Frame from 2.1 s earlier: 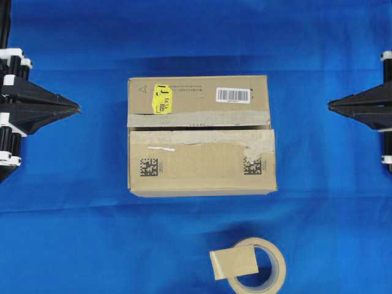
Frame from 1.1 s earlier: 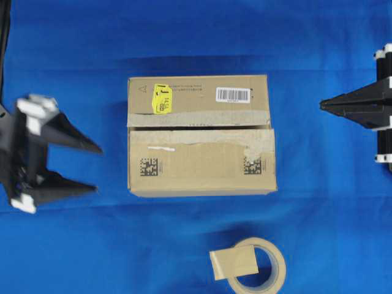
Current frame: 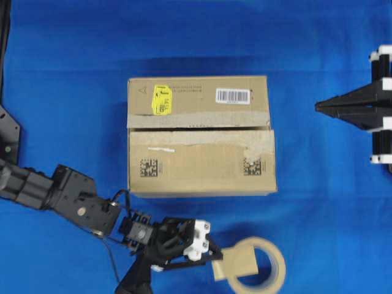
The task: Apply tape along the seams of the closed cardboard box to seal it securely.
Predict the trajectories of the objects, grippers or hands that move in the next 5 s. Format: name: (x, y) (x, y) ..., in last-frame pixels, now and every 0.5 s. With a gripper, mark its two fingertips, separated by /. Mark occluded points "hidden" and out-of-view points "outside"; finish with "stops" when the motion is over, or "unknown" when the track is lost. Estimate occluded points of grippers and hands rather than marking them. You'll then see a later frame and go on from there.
beige tape strip: (235, 262) (236, 261) (237, 261) (238, 260) (229, 215) (221, 139) (217, 125) (210, 128) (207, 128) stops
robot's left gripper: (226, 260)/(206, 266) (228, 261)/(217, 263) (222, 262)/(220, 263) (235, 259)/(233, 260) (224, 215)/(222, 216) (216, 134)/(214, 136) (213, 119)/(212, 121) (202, 122)/(201, 125) (197, 124)/(195, 126) stops
robot's right gripper: (323, 111)/(322, 104) (322, 111)/(321, 104) (321, 113)/(320, 106) (321, 113)/(320, 106) (320, 113)/(320, 106) (320, 114)/(319, 107) (316, 115)/(315, 108) (309, 115)/(309, 108) (293, 116)/(292, 109) (258, 125)/(257, 102) (218, 134)/(218, 98)

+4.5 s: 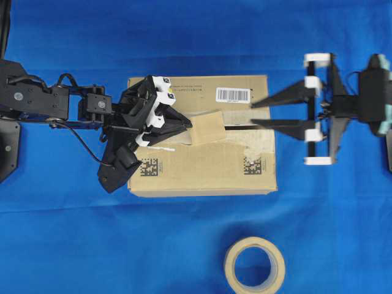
robot's left gripper: (194, 125)/(192, 127) (194, 125)/(192, 127) (194, 126)/(192, 128) (194, 126)/(192, 128) (194, 126)/(193, 128) (196, 125)/(194, 127) (202, 116)/(189, 131) (202, 118)/(181, 130) (200, 119)/(177, 130) (202, 117)/(179, 128) (201, 108)/(183, 126)
robot's right gripper: (257, 126)/(256, 102) (218, 134)/(217, 98) (208, 143)/(208, 114) (206, 141)/(207, 118) (207, 138)/(208, 116) (208, 138)/(210, 116) (208, 139)/(210, 117) (208, 139)/(210, 117) (211, 141)/(212, 119) (212, 142)/(213, 120) (212, 140)/(214, 110)

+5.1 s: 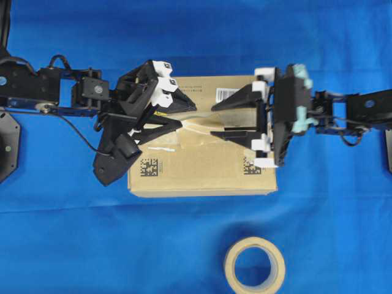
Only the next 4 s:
robot's left gripper: (200, 107)/(184, 126) (193, 114)/(190, 124) (202, 127)/(201, 130) (201, 126)/(201, 128) (185, 125)/(185, 127) (176, 124)/(176, 127) (205, 133)/(205, 135) (206, 145)/(206, 148) (181, 149)/(181, 152)
robot's right gripper: (214, 137)/(216, 106) (217, 106)/(217, 101) (200, 109)/(201, 105) (194, 123)/(195, 119) (204, 129)/(204, 126) (220, 127)/(221, 124) (211, 123)/(211, 120) (201, 137)/(202, 134) (219, 143)/(220, 139)

